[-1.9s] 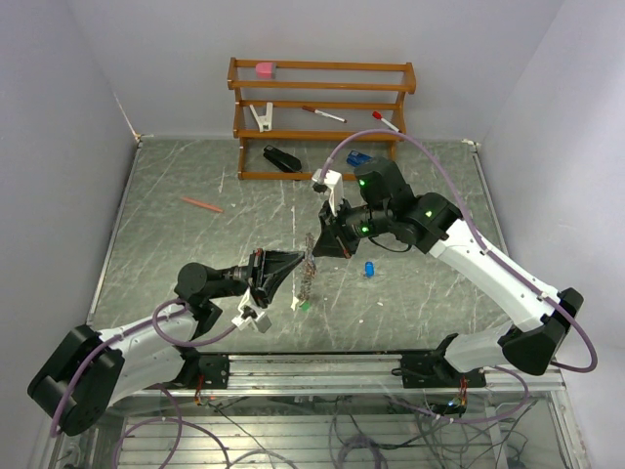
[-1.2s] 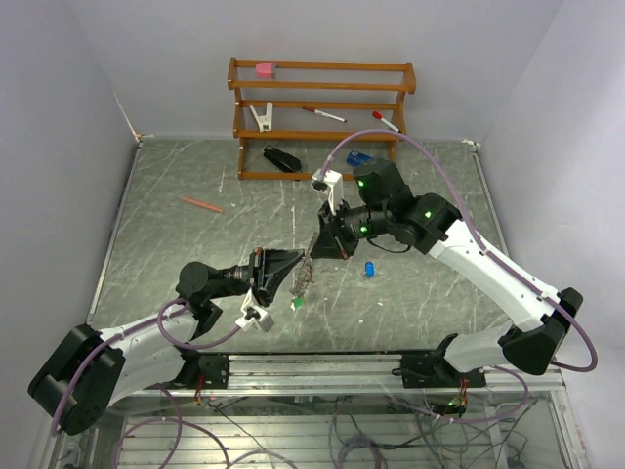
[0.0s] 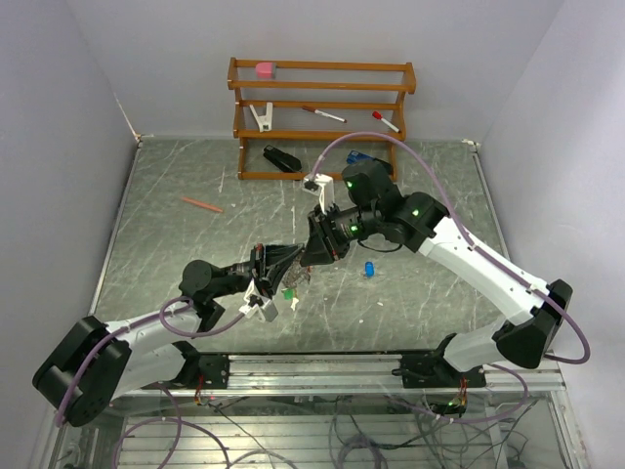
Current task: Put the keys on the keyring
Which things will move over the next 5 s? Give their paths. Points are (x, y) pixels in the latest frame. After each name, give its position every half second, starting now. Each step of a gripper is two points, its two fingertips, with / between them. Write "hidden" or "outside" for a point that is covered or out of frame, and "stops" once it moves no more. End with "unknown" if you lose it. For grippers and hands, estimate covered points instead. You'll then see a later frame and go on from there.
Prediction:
robot's right gripper: (301, 263)/(303, 260) (310, 237)/(314, 232) (325, 240)/(331, 233) (319, 243)/(323, 235) (315, 243)/(319, 236) (315, 242)/(317, 238) (315, 242)/(315, 241) (313, 245)/(314, 244) (312, 247)/(312, 246) (310, 246)/(310, 245) (306, 246)/(307, 245)

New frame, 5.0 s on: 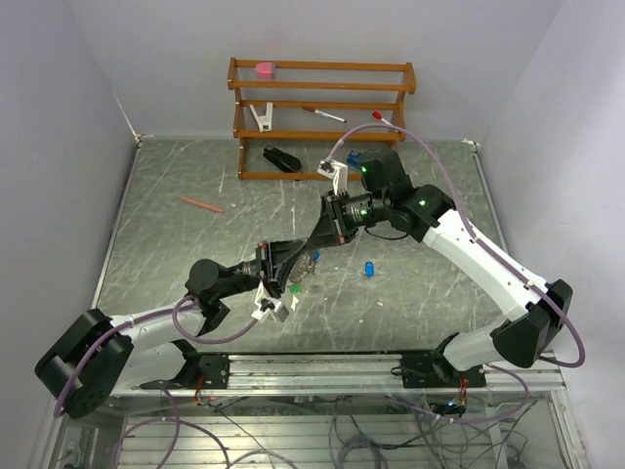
robot's right gripper: (306, 246)/(307, 245) (302, 245)/(303, 244) (318, 216)/(322, 213) (337, 215)/(346, 206) (317, 217)/(324, 206) (313, 231)/(320, 218) (313, 239)/(319, 227) (312, 241)/(318, 229) (311, 241)/(318, 229) (310, 247)/(316, 235) (323, 235)/(330, 223)

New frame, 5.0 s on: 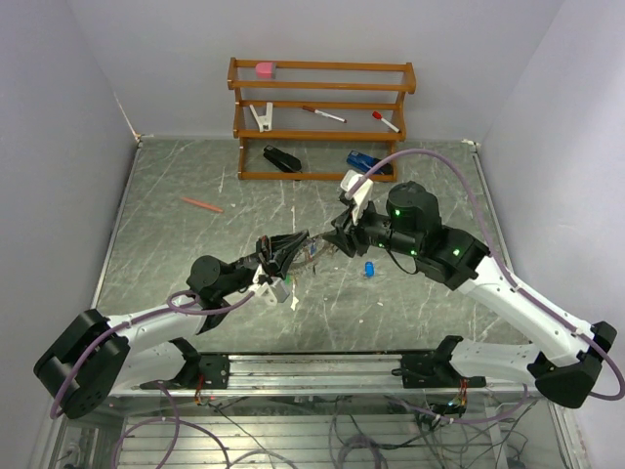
key with blue tag: (308, 250) (311, 248) (313, 248) (314, 247) (349, 316) (379, 337) stops
robot's left gripper: (309, 233)/(309, 233) (309, 233)/(309, 233) (309, 233)/(309, 233) (308, 232)/(308, 232) (309, 231)/(309, 231) (298, 226)/(298, 226) (291, 234)/(291, 234) (289, 241)/(289, 241) stops
robot's right gripper: (323, 234)/(330, 223) (322, 240)/(329, 229) (317, 246)/(323, 235) (315, 242)/(321, 231) (315, 237)/(316, 235) (337, 232)/(351, 221) (356, 263)/(368, 260) (364, 284)/(376, 283) (371, 282)/(381, 283) (362, 264)/(370, 264) (362, 269)/(369, 269)

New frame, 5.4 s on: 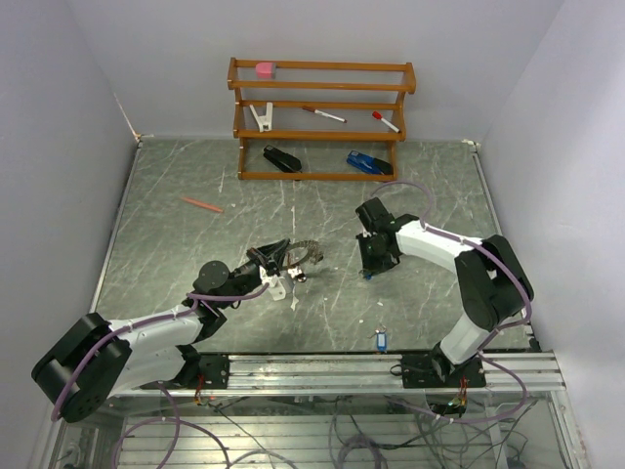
large metal keyring with tags: (300, 254) (300, 254) (304, 244) (306, 245) (309, 249) stops
key with blue tag: (367, 274) (359, 280) (350, 247) (326, 241) (308, 248) (314, 245) (316, 244) (311, 245) stops
robot's left gripper: (289, 239)/(289, 239) (289, 240)/(289, 240) (293, 228)/(293, 228) (298, 229)/(298, 229) (302, 232)/(302, 232) stops
robot's right gripper: (365, 274)/(369, 273) (368, 274)/(369, 273) (358, 241)/(359, 241) (328, 229)/(329, 229) (311, 239)/(311, 238) (316, 238)/(317, 237) (316, 231)/(317, 231) (314, 234)/(315, 234) (313, 235)/(314, 234) (313, 237)/(314, 236) (308, 236)/(308, 236)

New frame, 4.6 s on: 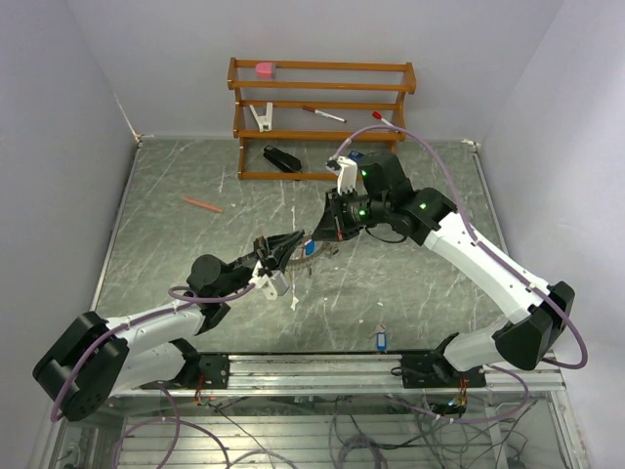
large metal keyring with tags: (311, 249) (311, 249) (311, 248) (311, 245) (310, 246) (307, 242) (309, 235) (301, 238) (299, 242) (297, 246) (288, 232)
key with blue tag: (310, 247) (311, 244) (310, 243) (309, 242) (284, 293) (272, 309) stops
robot's left gripper: (304, 232)/(304, 232) (305, 232)/(305, 232) (304, 230)/(304, 230) (303, 229)/(303, 229) (305, 231)/(305, 231) (299, 225)/(299, 225) (307, 206)/(307, 206) (291, 209)/(291, 209) (290, 219)/(290, 219) (299, 226)/(299, 226) (289, 221)/(289, 221)
robot's right gripper: (313, 237)/(314, 237) (306, 235)/(307, 235) (307, 226)/(310, 225) (326, 239)/(333, 236) (326, 232)/(331, 229) (325, 240)/(333, 235) (337, 215)/(345, 212) (330, 210)/(332, 211) (326, 219)/(329, 223) (307, 227)/(309, 230) (318, 227)/(323, 230)

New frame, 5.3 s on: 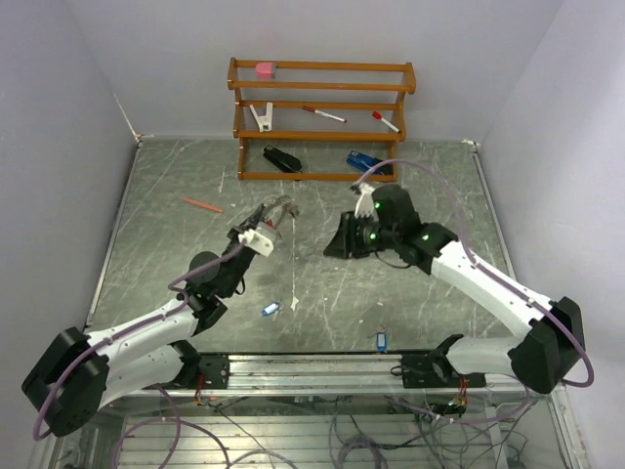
large metal keyring with tags: (276, 213) (251, 213) (234, 216) (225, 221) (215, 220) (222, 225) (229, 228) (256, 235) (279, 251) (276, 261) (272, 262)
key with blue tag: (272, 309) (272, 309) (272, 309) (272, 309) (274, 308) (278, 305) (290, 285) (302, 253) (297, 251) (293, 253) (290, 252)
robot's left gripper: (263, 204)/(263, 204) (236, 202)/(236, 202) (220, 200)/(220, 200) (212, 201)/(212, 201) (210, 204)/(210, 204) (210, 205)/(210, 205) (219, 204)/(219, 204) (259, 221)/(259, 221) (274, 240)/(274, 240) (273, 246)/(273, 246) (272, 245)/(272, 245)
robot's right gripper: (325, 252)/(331, 251) (298, 289)/(304, 287) (280, 300)/(292, 299) (278, 307)/(286, 306) (276, 304)/(284, 303) (282, 300)/(283, 299) (292, 276)/(294, 276) (305, 229)/(306, 228) (299, 239)/(300, 238) (292, 247)/(293, 246) (290, 240)/(291, 239)

